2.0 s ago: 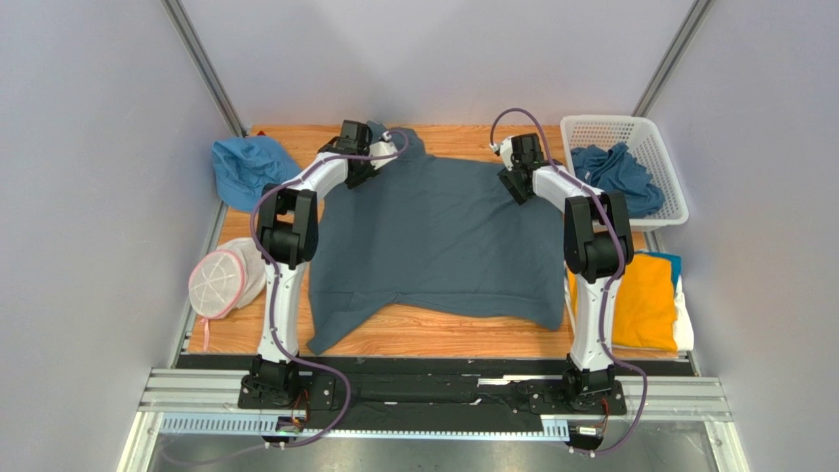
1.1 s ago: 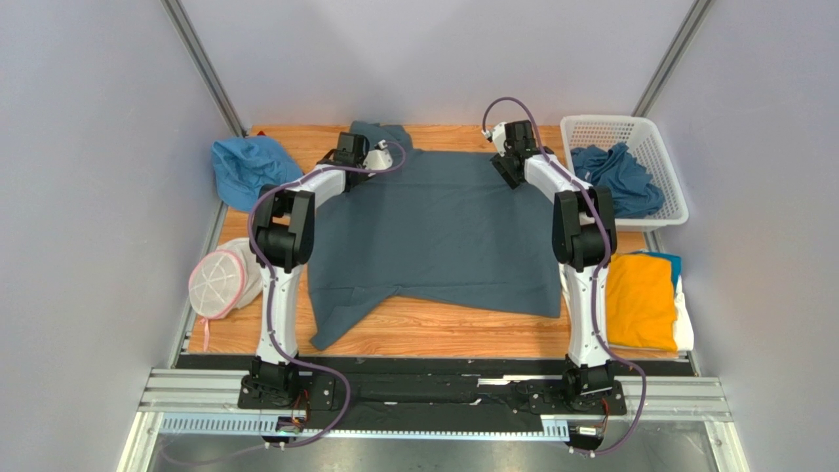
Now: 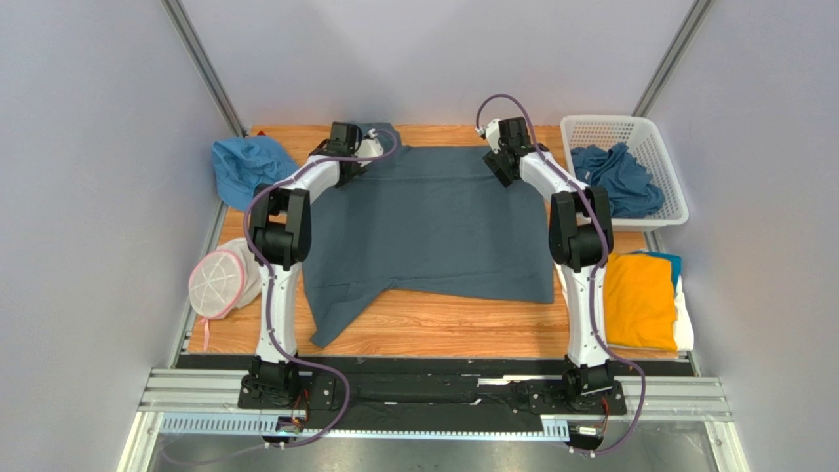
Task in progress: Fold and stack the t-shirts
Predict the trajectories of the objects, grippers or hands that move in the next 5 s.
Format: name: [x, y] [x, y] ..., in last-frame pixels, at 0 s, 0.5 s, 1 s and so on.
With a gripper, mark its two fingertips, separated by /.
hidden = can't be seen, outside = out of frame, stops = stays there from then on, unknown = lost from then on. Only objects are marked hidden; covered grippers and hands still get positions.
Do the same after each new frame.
robot's left gripper: [326, 160]/[337, 178] [331, 173]/[345, 196] [335, 246]/[345, 268] [343, 261]/[351, 279] [350, 274]/[356, 289] [354, 283]/[359, 295] [357, 289]/[357, 290] [357, 287]/[357, 287] [367, 271]/[367, 271] [367, 263]/[367, 263] [367, 263]/[367, 263]
robot's right gripper: [511, 178]/[529, 164] [511, 192]/[534, 175] [519, 251]/[541, 233] [519, 262]/[539, 245] [519, 265]/[539, 248] [519, 267]/[539, 250] [517, 267]/[537, 251] [517, 267]/[537, 251] [516, 268]/[535, 251] [518, 273]/[537, 257] [533, 293]/[549, 273]

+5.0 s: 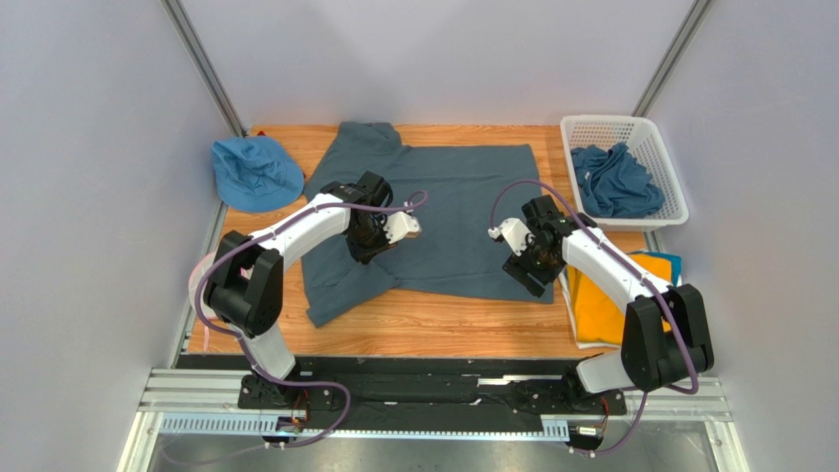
dark blue t-shirt: [417, 222] [417, 222] [417, 222] [417, 221] [417, 218] [418, 211] [418, 208] [418, 202] stops
robot's left gripper: [367, 263]/[367, 263] [366, 262]/[366, 262] [366, 262]/[366, 262] [365, 261]/[365, 261] [365, 243]/[365, 243] [366, 222]/[366, 222] [363, 211]/[363, 211] [365, 186]/[365, 186] [363, 188]/[363, 188] [364, 185]/[364, 185] [367, 182]/[367, 182]
robot's right gripper: [533, 293]/[549, 273] [539, 312]/[551, 292] [540, 310]/[546, 299] [543, 305]/[543, 305] [543, 282]/[543, 282] [543, 259]/[543, 259] [541, 241]/[541, 241] [541, 227]/[541, 227] [542, 218]/[542, 218] stops

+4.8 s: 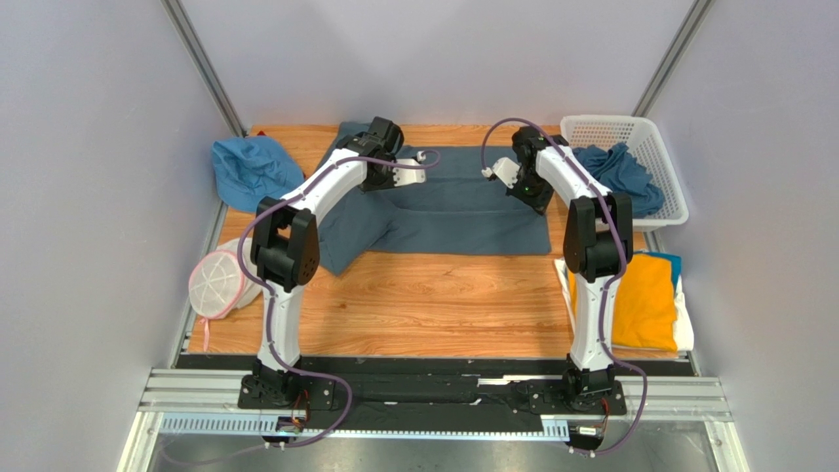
robot's left gripper: [366, 184]/[366, 184] [369, 180]/[369, 180] [370, 170]/[370, 170] [371, 154]/[374, 176] [317, 180]/[327, 198] [326, 213]/[332, 224] [324, 217]/[329, 226] [325, 216]/[329, 223] [326, 220]/[328, 223] [326, 222]/[326, 222] [321, 203]/[321, 203]
robot's right gripper: [543, 213]/[543, 213] [542, 222]/[549, 212] [543, 232]/[550, 222] [544, 235]/[551, 225] [546, 240]/[553, 229] [541, 245]/[548, 235] [541, 246]/[548, 237] [539, 252]/[546, 243] [539, 256]/[545, 246] stops

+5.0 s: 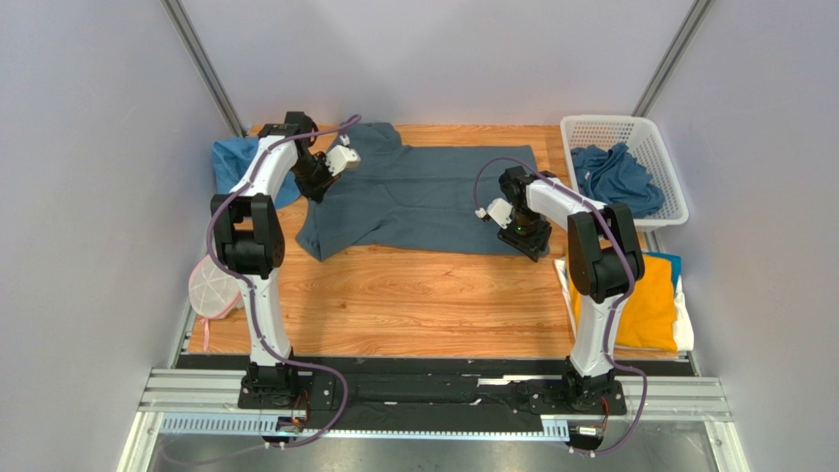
robot's left gripper: [320, 202]/[320, 202] [319, 177]/[319, 177] [330, 177]/[330, 177] [337, 170]/[337, 170] [335, 158]/[340, 170] [328, 169]/[335, 186] [325, 195]/[334, 212] [328, 203]/[336, 219] [327, 209]/[335, 225] [327, 219]/[335, 236] [329, 234]/[337, 252]
robot's right gripper: [535, 260]/[541, 251] [535, 263]/[541, 254] [536, 263]/[542, 255] [536, 264]/[542, 255] [536, 264]/[542, 255] [535, 264]/[543, 253] [524, 251]/[541, 231] [517, 232]/[534, 211] [516, 235]/[533, 215] [521, 242]/[537, 221] [524, 253]/[541, 232]

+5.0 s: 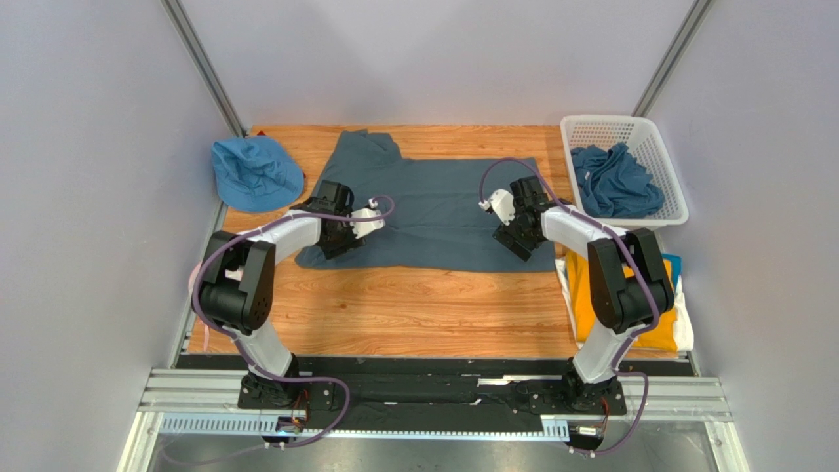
dark blue t-shirt: [421, 212] [420, 226] [418, 239] [419, 246] [419, 252] stops
robot's left gripper: [329, 235]/[336, 253] [323, 248]/[331, 267] [320, 268]/[328, 288] [319, 272]/[328, 292] [318, 278]/[327, 298] [324, 235]/[336, 259] [349, 173]/[360, 195] [352, 159]/[364, 180] [353, 165]/[364, 185] stops
robot's right gripper: [524, 254]/[541, 233] [525, 270]/[542, 248] [525, 285]/[541, 262] [525, 299]/[541, 275] [527, 308]/[541, 284] [522, 273]/[540, 247] [524, 211]/[548, 195] [528, 204]/[551, 197] stops

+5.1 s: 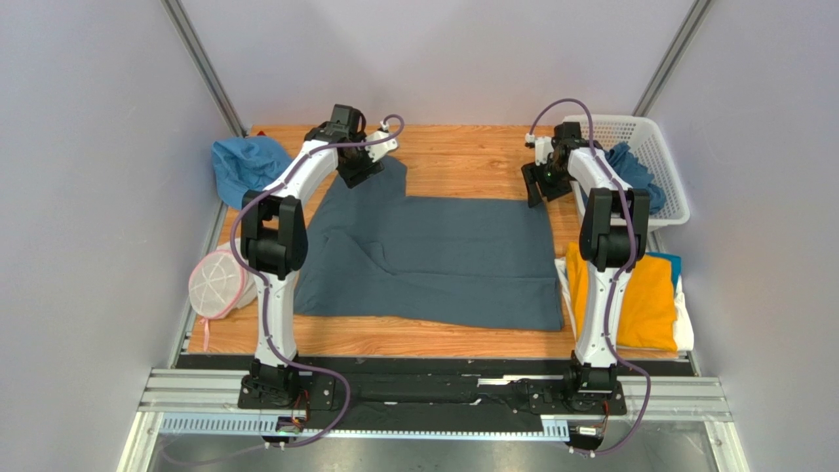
robot's left gripper: [349, 165]/[360, 183] [356, 150]/[366, 167] [368, 148]/[381, 164] [377, 146]/[394, 166] [394, 158]/[403, 174] [392, 168]/[392, 169] [397, 169]/[397, 169] [385, 155]/[385, 155] [370, 166]/[370, 166] [371, 177]/[371, 177] [367, 184]/[367, 184]
robot's right gripper: [531, 206]/[547, 201] [532, 207]/[532, 207] [527, 215]/[527, 215] [523, 218]/[523, 218] [521, 221]/[521, 221] [520, 226]/[520, 226] [520, 227]/[520, 227] [521, 230]/[521, 230] [525, 230]/[525, 230] [530, 225]/[530, 225] [536, 218]/[536, 218]

